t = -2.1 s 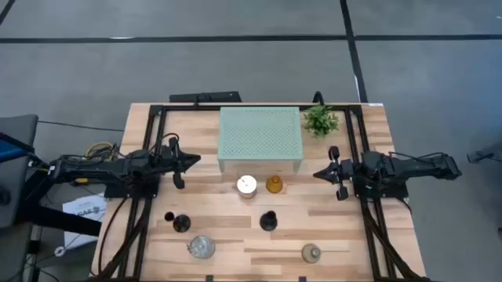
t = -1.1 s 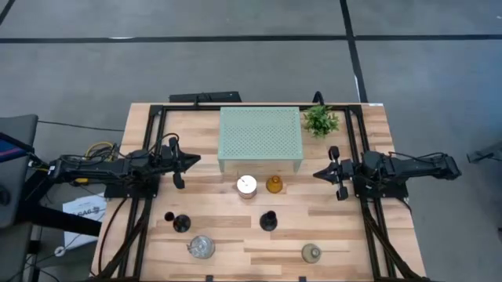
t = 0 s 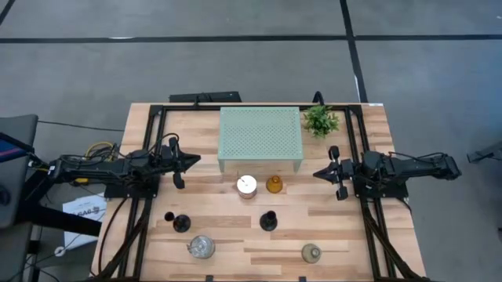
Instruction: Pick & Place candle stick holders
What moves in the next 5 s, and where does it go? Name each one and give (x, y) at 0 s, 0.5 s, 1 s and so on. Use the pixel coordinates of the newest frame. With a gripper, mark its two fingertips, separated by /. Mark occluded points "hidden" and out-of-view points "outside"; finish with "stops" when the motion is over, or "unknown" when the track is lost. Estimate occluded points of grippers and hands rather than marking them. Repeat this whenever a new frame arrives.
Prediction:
left gripper: (201, 157)/(201, 158) (201, 157)/(201, 158) (201, 156)/(201, 158) (202, 155)/(202, 157) (216, 158)/(216, 160) stops
right gripper: (313, 174)/(313, 175) (313, 174)/(313, 175) (314, 173)/(314, 174) (316, 167)/(316, 168) (307, 164)/(307, 165) (297, 169)/(297, 172) (288, 182)/(288, 184) (284, 203)/(285, 204) (280, 211)/(281, 215) (275, 208)/(276, 218) (271, 211)/(273, 221)

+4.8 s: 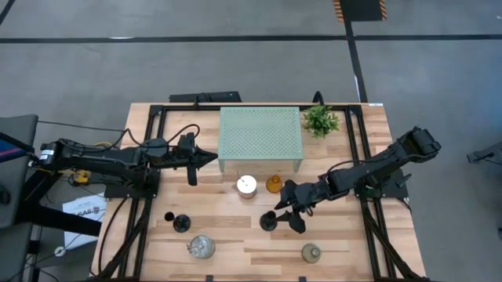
black metal candlestick holder: (269, 221) (269, 221) (269, 223) (270, 225) (269, 223) (268, 201) (276, 159) (285, 124) (284, 111) (281, 106) (282, 106)
right gripper: (274, 208)/(275, 219) (267, 214)/(269, 224) (267, 216)/(268, 222) (266, 218)/(267, 220) (264, 215)/(264, 217) (265, 193)/(265, 196) (276, 152)/(276, 154) (286, 117)/(285, 120) (283, 103)/(283, 105) (280, 98)/(280, 101) (281, 97)/(281, 99)

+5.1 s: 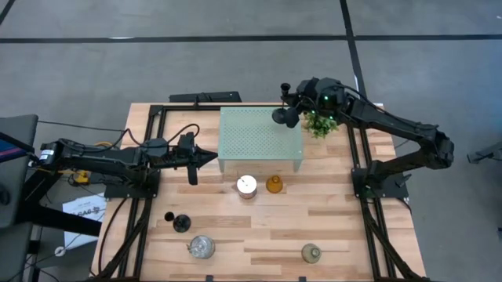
right gripper: (282, 96)/(281, 99) (286, 93)/(285, 96) (287, 93)/(286, 96) (284, 95)/(283, 97) (280, 97)/(279, 99) (279, 100)/(278, 103) (282, 105)/(281, 108) (285, 103)/(283, 110) (291, 106)/(286, 113) (295, 131)/(290, 139) (294, 154)/(292, 162)

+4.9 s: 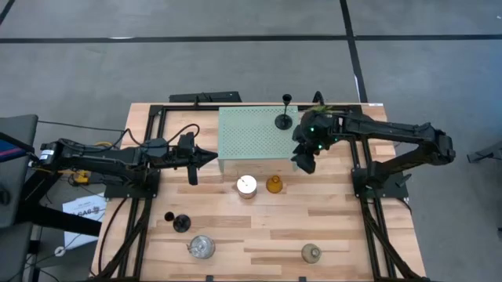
right gripper: (293, 152)/(291, 160) (297, 164)/(296, 171) (291, 168)/(291, 174) (283, 165)/(282, 170) (285, 166)/(284, 171) (290, 169)/(289, 174) (299, 184)/(299, 188) (309, 203)/(310, 205) (324, 227)/(326, 230) (321, 244)/(324, 248) (315, 246)/(321, 253)

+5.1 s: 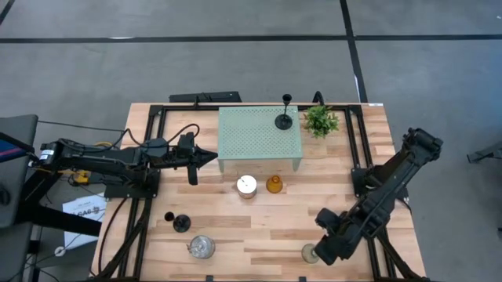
pale green glass candlestick holder: (311, 253) (311, 253) (311, 254) (311, 256) (312, 255) (312, 248) (305, 226) (299, 193) (296, 172) (294, 154) (292, 136)
right gripper: (315, 246)/(321, 253) (314, 247)/(320, 254) (312, 249)/(318, 256) (310, 251)/(315, 258) (311, 251)/(317, 259) (312, 244)/(318, 251) (307, 221)/(311, 228) (304, 188)/(306, 195) (300, 166)/(303, 172) (296, 147)/(300, 153) (293, 128)/(297, 133)

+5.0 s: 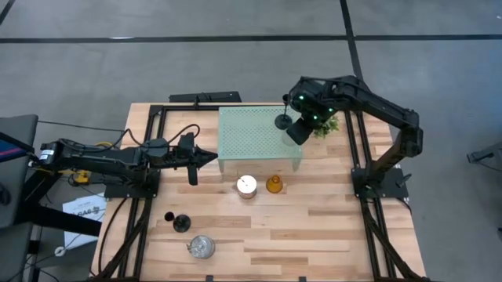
pale green glass candlestick holder: (292, 136) (289, 137) (287, 139) (287, 139) (287, 139) (285, 140) stops
right gripper: (293, 128)/(297, 133) (289, 129)/(294, 134) (285, 131)/(292, 136) (285, 131)/(292, 136) (285, 131)/(292, 136) (283, 132)/(290, 137) (281, 131)/(291, 138) (283, 125)/(294, 133) (298, 128)/(306, 136) (308, 141)/(308, 148) (306, 153)/(304, 160)

